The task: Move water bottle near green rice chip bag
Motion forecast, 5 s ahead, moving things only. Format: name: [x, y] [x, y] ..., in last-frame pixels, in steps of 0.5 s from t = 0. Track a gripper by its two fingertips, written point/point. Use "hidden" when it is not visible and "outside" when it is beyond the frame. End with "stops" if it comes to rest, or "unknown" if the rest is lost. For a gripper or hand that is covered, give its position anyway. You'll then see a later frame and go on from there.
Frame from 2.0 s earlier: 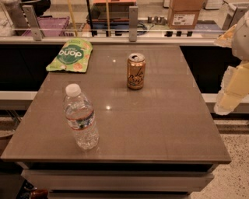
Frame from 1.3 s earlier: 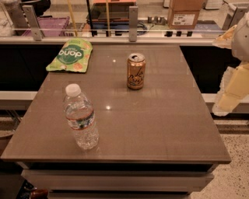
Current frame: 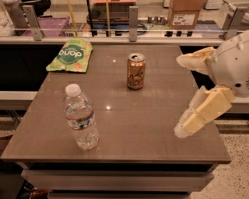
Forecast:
robot gripper with yellow fingers: [178, 133]/[178, 60] [161, 138]/[166, 65] [150, 140]/[160, 68] [147, 142]/[156, 69] [137, 147]/[146, 72] [125, 147]/[137, 73] [112, 141]/[130, 73] [96, 139]/[120, 75] [79, 142]/[109, 78] [66, 142]/[99, 78] [59, 131]/[85, 84]

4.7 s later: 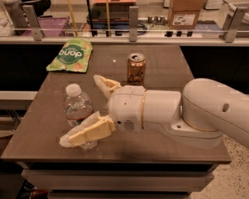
clear plastic water bottle: [81, 117] [81, 118] [79, 118] [78, 118] [80, 111] [85, 99] [89, 87] [95, 66] [96, 53] [96, 44] [96, 38]
robot gripper with yellow fingers: [62, 142]/[95, 77] [58, 126]/[80, 87] [56, 119]/[73, 91] [55, 117]/[71, 93] [57, 108]/[73, 85] [61, 96]/[77, 73] [65, 84]/[81, 61] [72, 60]/[89, 39] [73, 44]/[90, 27] [75, 34]/[91, 19] [75, 28]/[90, 14]

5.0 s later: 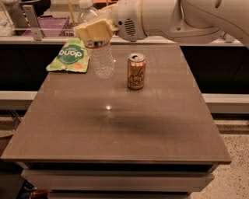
clear plastic water bottle: [96, 38] [99, 29] [98, 25] [96, 24] [94, 23] [91, 22] [91, 27] [92, 33] [92, 35] [93, 38] [92, 40]
robot gripper with yellow fingers: [75, 28]/[90, 14] [80, 21]/[93, 5] [81, 17]/[92, 3] [79, 15]/[91, 3] [77, 14]/[89, 3] [76, 14]/[87, 3] [77, 18]/[88, 8] [78, 24]/[89, 15] [79, 27]/[90, 17] [80, 29]/[91, 20] [81, 33]/[91, 24]

